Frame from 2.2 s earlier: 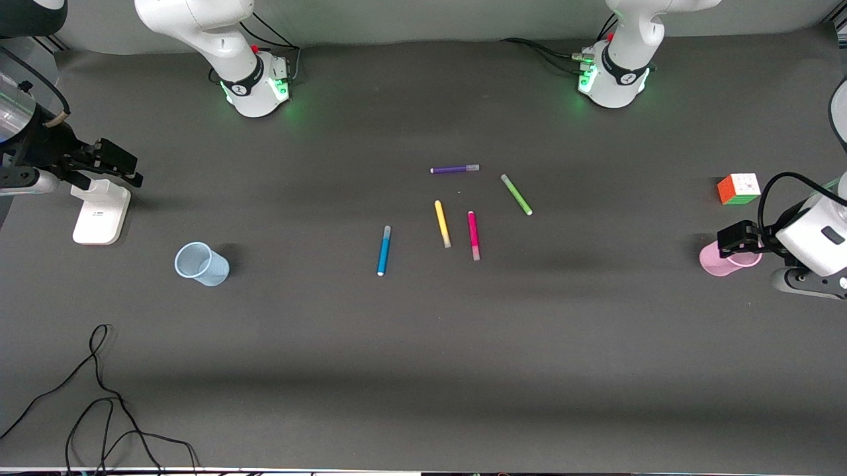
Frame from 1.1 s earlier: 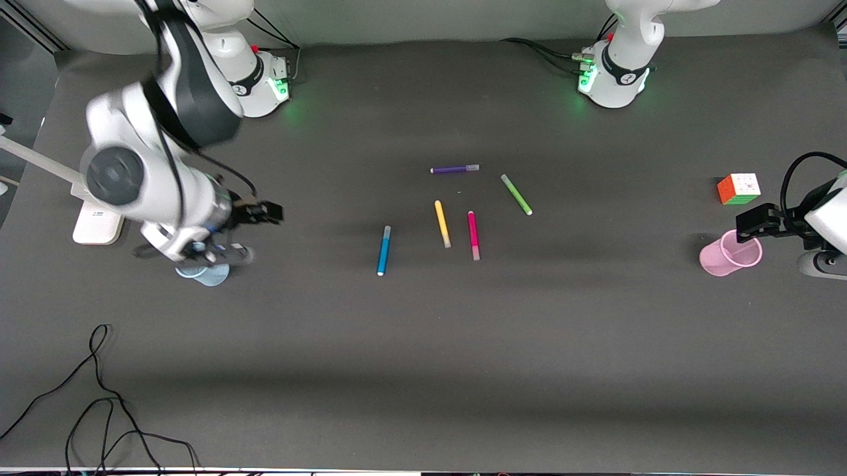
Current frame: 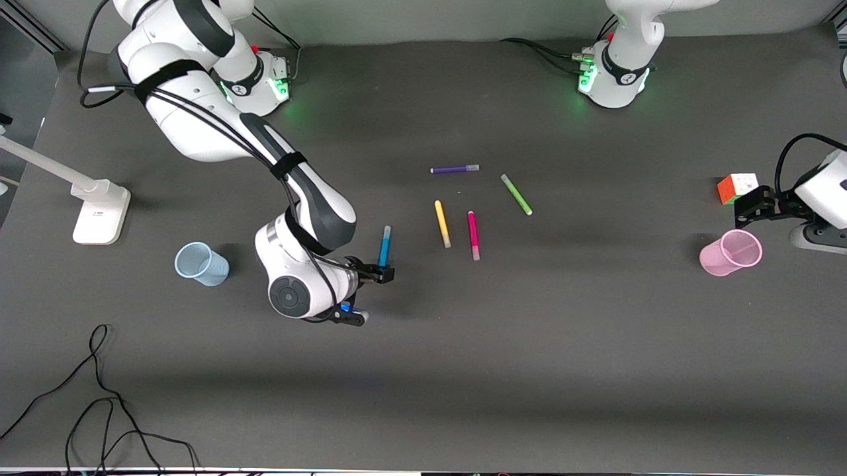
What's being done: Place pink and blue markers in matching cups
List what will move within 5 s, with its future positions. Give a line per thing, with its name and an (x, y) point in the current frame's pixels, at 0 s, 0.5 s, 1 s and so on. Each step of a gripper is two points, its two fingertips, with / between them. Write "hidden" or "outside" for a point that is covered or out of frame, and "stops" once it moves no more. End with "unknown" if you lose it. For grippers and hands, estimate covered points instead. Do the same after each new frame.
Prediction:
blue marker: (384, 250) (384, 250) (384, 250) (387, 251) (370, 252) (316, 251) (243, 250) (181, 254) (168, 264) (182, 269) (191, 268)
robot's left gripper: (740, 224)/(799, 231) (743, 223)/(802, 231) (740, 222)/(799, 232) (626, 218)/(677, 222) (507, 236)/(547, 237) (465, 246)/(499, 247) (461, 240)/(491, 242) (468, 241)/(486, 242) (474, 242)/(479, 242) (488, 241)/(494, 241) (564, 234)/(571, 235)
robot's right gripper: (353, 262)/(387, 268) (367, 257)/(398, 264) (372, 258)/(394, 263) (381, 262)/(388, 264) (374, 264)/(380, 266) (311, 264)/(318, 266) (235, 261)/(243, 262) (160, 263)/(168, 263) (160, 275)/(168, 274) (176, 279)/(184, 278) (171, 275)/(196, 271)

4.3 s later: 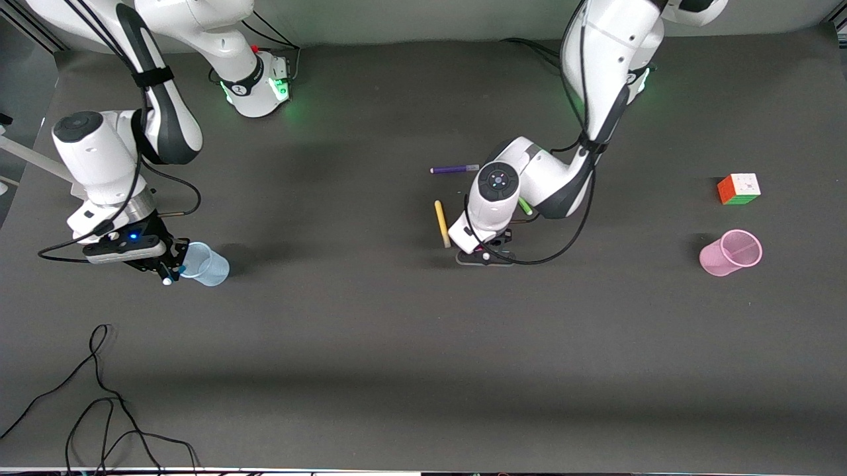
blue marker: (177, 270) (187, 268) (196, 267) (205, 266) stops
pink marker: hidden hidden hidden hidden (746, 238) (745, 239) (744, 239) (741, 244) (728, 253) stops
robot's left gripper: (476, 245)/(482, 245) (517, 233)/(523, 234) (622, 241)/(629, 243) (713, 245)/(720, 249) (739, 239)/(744, 244) (744, 233)/(747, 239) (726, 241)/(729, 246) (727, 242)/(733, 253) (744, 238)/(765, 275) (776, 219)/(811, 257) (734, 200)/(783, 220)
robot's right gripper: (167, 279)/(175, 278) (177, 277)/(189, 276) (161, 271)/(200, 265) (142, 260)/(185, 253) (126, 234)/(173, 225) (98, 207)/(150, 197) (100, 189)/(150, 180) (93, 189)/(143, 181) (91, 191)/(139, 185) (99, 195)/(147, 189) (101, 197)/(149, 190)

